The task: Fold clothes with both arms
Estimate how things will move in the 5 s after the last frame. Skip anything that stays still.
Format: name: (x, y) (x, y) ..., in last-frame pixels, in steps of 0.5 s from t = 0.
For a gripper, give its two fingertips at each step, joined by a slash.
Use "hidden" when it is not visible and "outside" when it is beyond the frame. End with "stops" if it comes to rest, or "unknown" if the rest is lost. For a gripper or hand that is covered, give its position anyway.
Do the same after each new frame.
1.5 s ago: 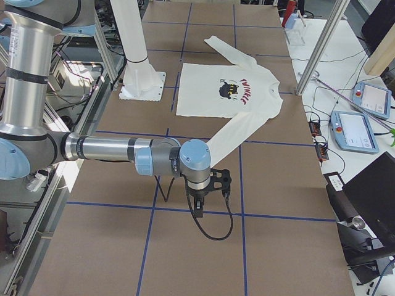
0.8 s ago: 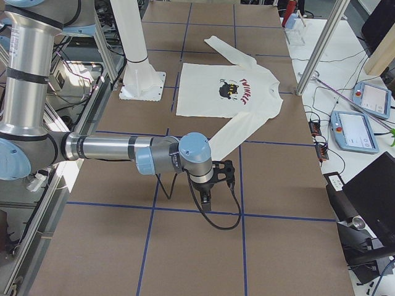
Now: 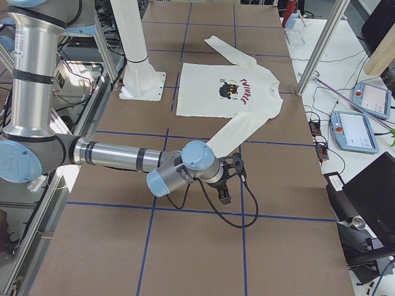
robot's right gripper: (223, 174)/(228, 196) (217, 161)/(218, 180) (212, 161)/(211, 173) (208, 162)/(207, 172) (205, 165)/(205, 174) (205, 166)/(205, 170) (208, 155)/(208, 155) (224, 120)/(224, 121) (246, 67)/(246, 67) (247, 51)/(247, 51) (244, 52)/(244, 52)

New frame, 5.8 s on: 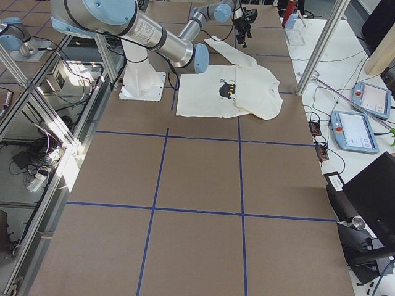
robot's left gripper: outside (231, 2)/(223, 6) (222, 14)/(214, 17) (214, 29)/(206, 34) (210, 36)/(204, 41) (208, 38)/(203, 42) (208, 40)/(206, 41) (215, 39)/(214, 39) (232, 42)/(232, 42) (248, 47)/(248, 47) (250, 70)/(250, 70)
robot's right gripper: (252, 39)/(247, 48) (253, 57)/(252, 67) (241, 94)/(245, 106) (227, 119)/(232, 135) (225, 122)/(229, 139) stops

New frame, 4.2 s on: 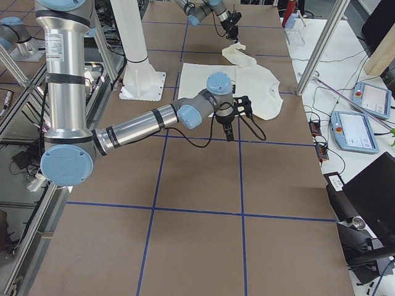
robot's left gripper: (240, 44)/(240, 45) (253, 55)/(253, 55) (246, 79)/(246, 80) (244, 84)/(243, 87) (242, 79)/(239, 87) (245, 62)/(240, 69) (247, 38)/(239, 46) (246, 32)/(238, 40) (242, 35)/(236, 41) stops
robot's right gripper: (226, 123)/(230, 139) (226, 122)/(230, 139) (226, 122)/(230, 139) (226, 123)/(230, 139) (227, 121)/(231, 138) (235, 105)/(239, 121) (238, 87)/(240, 100) (240, 84)/(242, 94) (244, 90)/(247, 100) (238, 97)/(241, 106) (234, 101)/(236, 109)

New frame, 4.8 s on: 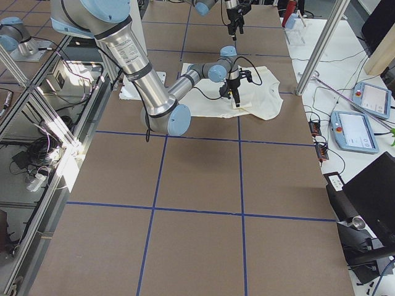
robot's left gripper: (242, 35)/(235, 41) (241, 35)/(234, 41) (241, 34)/(234, 41) (241, 34)/(234, 41) (241, 35)/(234, 41) (240, 35)/(234, 41) (236, 35)/(230, 41) (216, 40)/(212, 45) (194, 50)/(193, 55) (185, 57)/(185, 61) (185, 60)/(185, 64)
robot's right gripper: (235, 99)/(238, 107) (232, 103)/(235, 109) (234, 105)/(237, 112) (238, 108)/(242, 115) (240, 112)/(244, 118) (242, 103)/(244, 113) (225, 90)/(224, 102) (200, 84)/(195, 97) (187, 91)/(182, 104) (186, 93)/(180, 107) (186, 94)/(180, 108)

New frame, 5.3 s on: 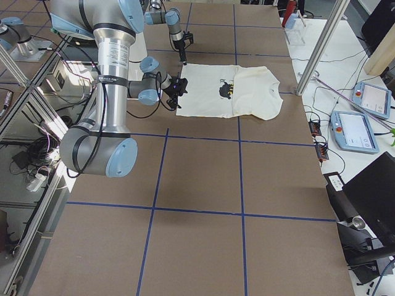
robot's right gripper: (186, 94)/(181, 108) (187, 94)/(181, 108) (187, 94)/(181, 108) (187, 94)/(181, 108) (187, 101)/(181, 113) (187, 105)/(183, 114) (185, 107)/(181, 115) (181, 110)/(176, 117) (179, 112)/(175, 118) (177, 112)/(175, 116) (177, 114)/(177, 114)

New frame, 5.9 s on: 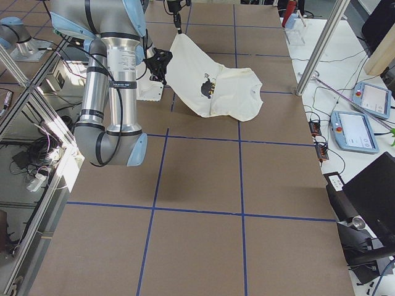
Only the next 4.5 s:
cream long-sleeved shirt: (214, 84) (218, 86) (222, 89) (224, 90) stops
robot's left gripper: (181, 36)/(181, 36) (189, 37)/(189, 37) (219, 38)/(219, 38) (236, 51)/(236, 51) (241, 61)/(241, 61) (244, 59)/(244, 59) (245, 59)/(244, 59) (244, 56)/(242, 61) (229, 50)/(226, 56) (215, 59)/(213, 64)
robot's right gripper: (166, 85)/(166, 85) (175, 80)/(175, 80) (203, 82)/(203, 82) (226, 92)/(226, 92) (239, 104)/(239, 104) (243, 109)/(243, 109) (243, 114)/(243, 114) (243, 107)/(241, 114) (240, 97)/(238, 109) (237, 96)/(235, 109)

